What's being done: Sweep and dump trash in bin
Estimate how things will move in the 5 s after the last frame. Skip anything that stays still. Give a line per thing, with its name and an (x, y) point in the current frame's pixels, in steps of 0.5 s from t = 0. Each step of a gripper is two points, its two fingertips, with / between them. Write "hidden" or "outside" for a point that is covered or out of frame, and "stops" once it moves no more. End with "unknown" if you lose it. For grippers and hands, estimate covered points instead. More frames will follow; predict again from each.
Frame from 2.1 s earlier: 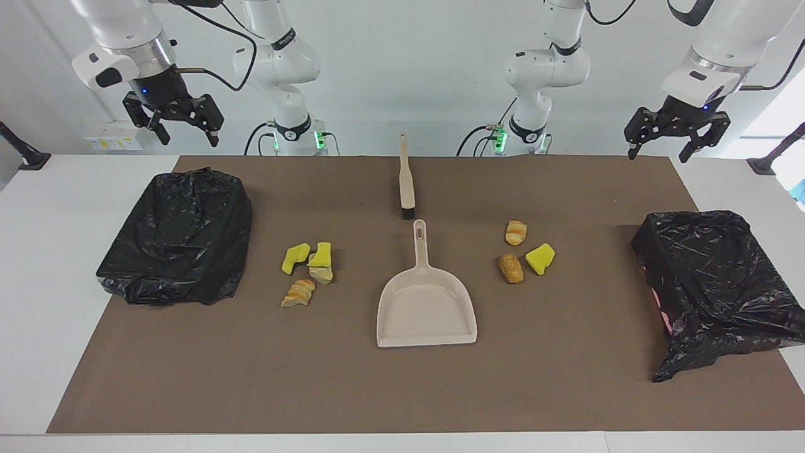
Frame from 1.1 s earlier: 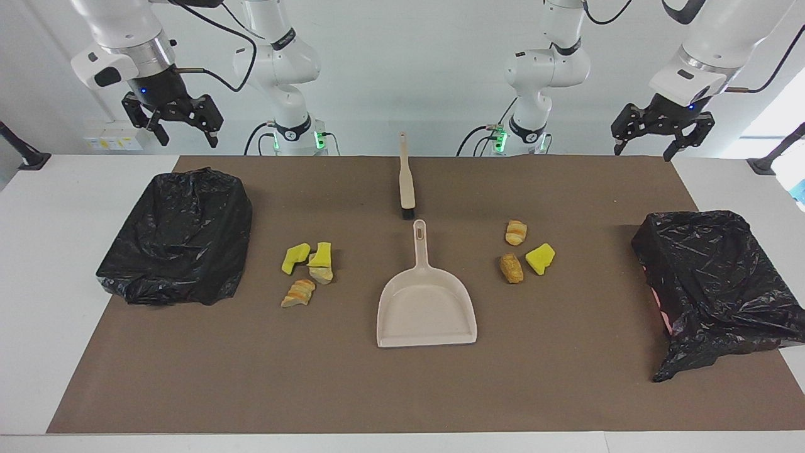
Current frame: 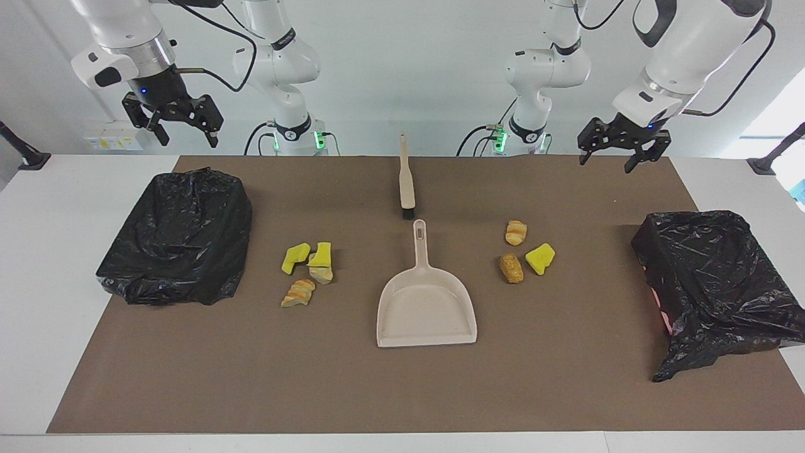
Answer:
robot's left gripper: (586, 162)/(628, 169) (524, 177)/(563, 180) (493, 175)/(530, 176) (487, 176)/(524, 175) (488, 176)/(524, 176) (476, 174)/(512, 174) (432, 161)/(466, 160) (405, 158)/(436, 159) (390, 154)/(418, 155) (389, 156)/(416, 158) (395, 159)/(407, 159)

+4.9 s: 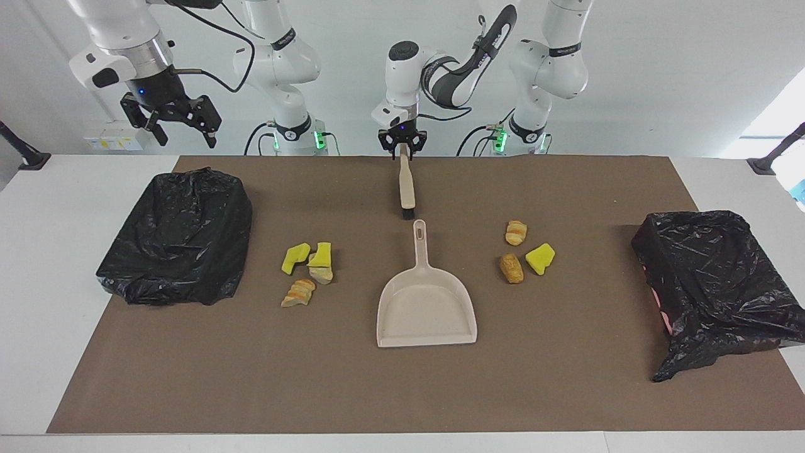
beige hand brush: (406, 180) (421, 187) (457, 199) (506, 232) (555, 258) (580, 270) (560, 268) (553, 261) (573, 249) (550, 245) (557, 235)
beige dustpan: (425, 298) (425, 298) (425, 298) (425, 298) (425, 298) (425, 298) (425, 298) (425, 298) (426, 298) (428, 297) (413, 287)
yellow sponge wedge: (540, 258) (540, 258) (540, 258) (540, 258) (547, 260) (560, 263) (550, 263) (534, 262) (554, 256) (545, 264) (547, 264)
robot's left gripper: (393, 159)/(409, 159) (402, 158)/(410, 158) (433, 166)/(442, 163) (488, 207)/(497, 204) (534, 231)/(543, 228) (571, 237)/(581, 236) (543, 239)/(552, 238) (540, 233)/(550, 231) (556, 224)/(565, 221) (525, 220)/(534, 218) (542, 213)/(550, 211)
robot's right gripper: (166, 143)/(211, 145) (166, 143)/(211, 145) (166, 143)/(211, 145) (176, 146)/(223, 144) (257, 184)/(300, 183) (346, 232)/(384, 234) (401, 247)/(436, 248) (401, 251)/(432, 252) (412, 251)/(426, 251) (412, 252)/(423, 249) (363, 252)/(372, 244)

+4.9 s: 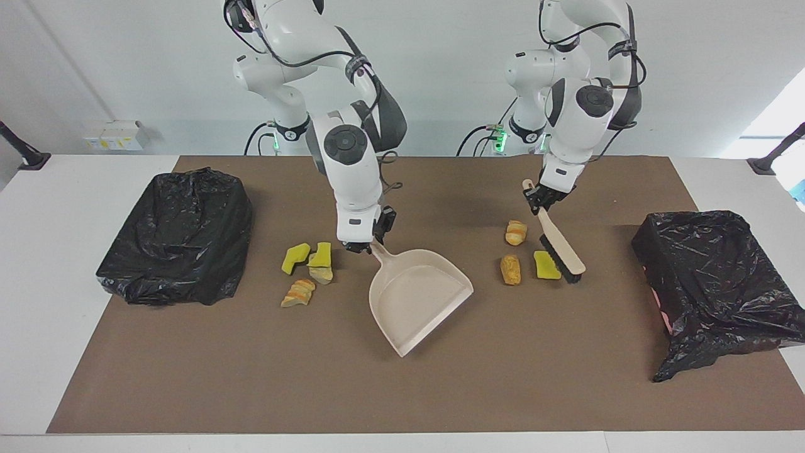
beige hand brush: (555, 235) (570, 237) (555, 242) (520, 241) (463, 224) (480, 219) (516, 203) (509, 206) (484, 217) stops
beige dustpan: (413, 291) (413, 269) (431, 254) (435, 253) (435, 253) (435, 253) (433, 251) (431, 248) (429, 249) (426, 251) (414, 252)
yellow sponge wedge: (547, 264) (547, 264) (542, 264) (505, 262) (445, 248) (434, 248) (433, 246) (431, 244) (429, 245) (426, 247) (413, 248)
brown bread roll: (511, 269) (511, 269) (511, 269) (488, 267) (439, 270) (433, 273) (434, 271) (434, 268) (432, 269) (428, 271) (412, 272)
golden bread chunk: (516, 233) (516, 233) (516, 233) (508, 230) (507, 229) (507, 229) (507, 229) (497, 231) (468, 235) (451, 237) (431, 238)
robot's left gripper: (536, 214)/(545, 211) (553, 213)/(562, 211) (540, 218)/(549, 217) (510, 216)/(519, 216) (457, 198)/(466, 199) (463, 193)/(472, 192) (498, 176)/(505, 172) (495, 185)/(502, 181) (453, 193)/(461, 192) (451, 196)/(459, 195) (470, 192)/(479, 190)
robot's right gripper: (368, 252)/(378, 244) (362, 249)/(368, 239) (384, 237)/(388, 228) (389, 235)/(393, 225) (388, 235)/(393, 226) (388, 235)/(393, 226) (387, 236)/(389, 227) (384, 238)/(387, 228) (382, 239)/(385, 229) (381, 239)/(383, 230) (368, 241)/(372, 232)

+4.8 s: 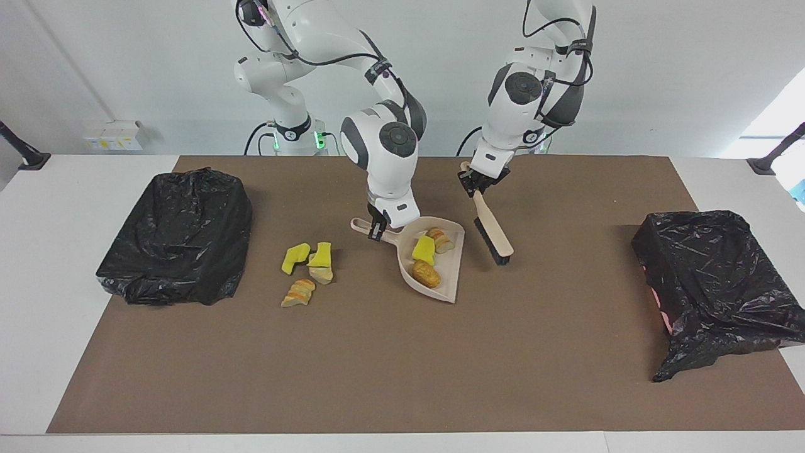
beige hand brush: (488, 221) (474, 209) (443, 191) stops
beige dustpan: (424, 253) (390, 249) (313, 214) (216, 195) (146, 187) (120, 199) (120, 198) (127, 197) (130, 194) (141, 192) (148, 182)
yellow sponge wedge: (424, 249) (389, 245) (312, 208) (217, 190) (149, 183) (129, 196) (135, 198) (147, 197) (154, 196) (173, 200) (188, 203)
brown bread roll: (425, 273) (382, 269) (303, 235) (211, 217) (146, 209) (138, 223) (150, 223) (196, 227) (206, 223) stops
golden bread chunk: (439, 239) (412, 236) (341, 200) (247, 180) (177, 174) (156, 188) (163, 190) (196, 195) (204, 196) stops
robot's left gripper: (471, 196)/(479, 194) (458, 183)/(466, 181) (428, 168)/(436, 167) (427, 170)/(438, 169) (445, 185)/(473, 178) (506, 201)/(536, 194) (566, 192)/(603, 188) (606, 168)/(645, 167) (605, 166)/(645, 165) (602, 165)/(641, 165) (614, 166)/(653, 166)
robot's right gripper: (376, 241)/(379, 231) (334, 226)/(341, 216) (248, 187)/(256, 177) (147, 174)/(155, 164) (69, 166)/(77, 156) (45, 185)/(50, 174) (46, 190)/(48, 178) (59, 188)/(60, 175) (59, 176)/(61, 164) (85, 169)/(89, 157) (93, 155)/(97, 143)

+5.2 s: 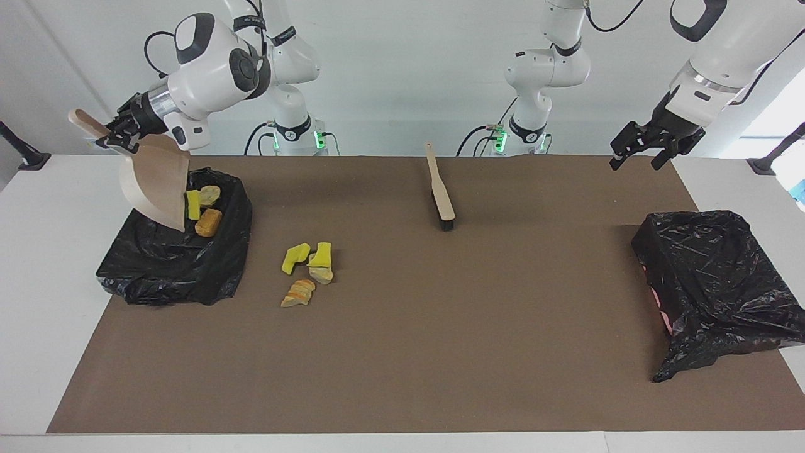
beige dustpan: (150, 176) (206, 155) (271, 183) (330, 212) (385, 261) (432, 294) (442, 307) stops
yellow sponge wedge: (192, 204) (170, 225) stops
robot's right gripper: (101, 144)/(105, 132) (155, 112)/(162, 103) (232, 132)/(244, 128) (307, 155)/(320, 154) (376, 210)/(389, 210) (426, 238)/(438, 238) (430, 260)/(442, 260) (419, 227)/(454, 225) (409, 187)/(444, 180) (412, 172)/(443, 164) (417, 173)/(445, 166)

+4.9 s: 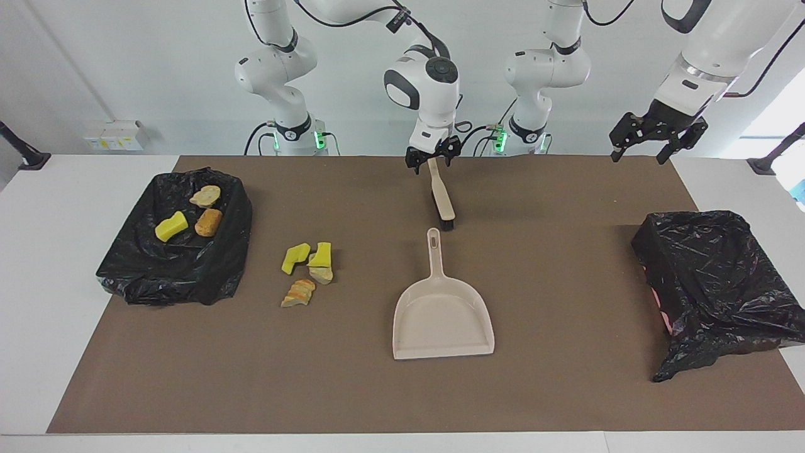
beige hand brush: (440, 190) (440, 190) (440, 190) (439, 191) (417, 190) (348, 197) (283, 212) (270, 240) (288, 248) (279, 228) (262, 215)
robot's left gripper: (618, 159)/(660, 160) (618, 159)/(660, 160) (618, 159)/(660, 160) (618, 159)/(660, 160) (618, 159)/(660, 160) (618, 159)/(660, 160) (617, 159)/(660, 160) (559, 184)/(602, 188) (489, 229)/(528, 234) (431, 251)/(467, 253) (423, 257)/(447, 258)
robot's right gripper: (418, 173)/(447, 165) (420, 170)/(447, 163) (423, 170)/(443, 165) (427, 171)/(434, 169) (407, 159)/(415, 158) (348, 143)/(357, 142) (279, 178)/(290, 179) (266, 213)/(275, 213) (282, 220)/(292, 220) (279, 194)/(290, 195) (260, 177)/(271, 178)

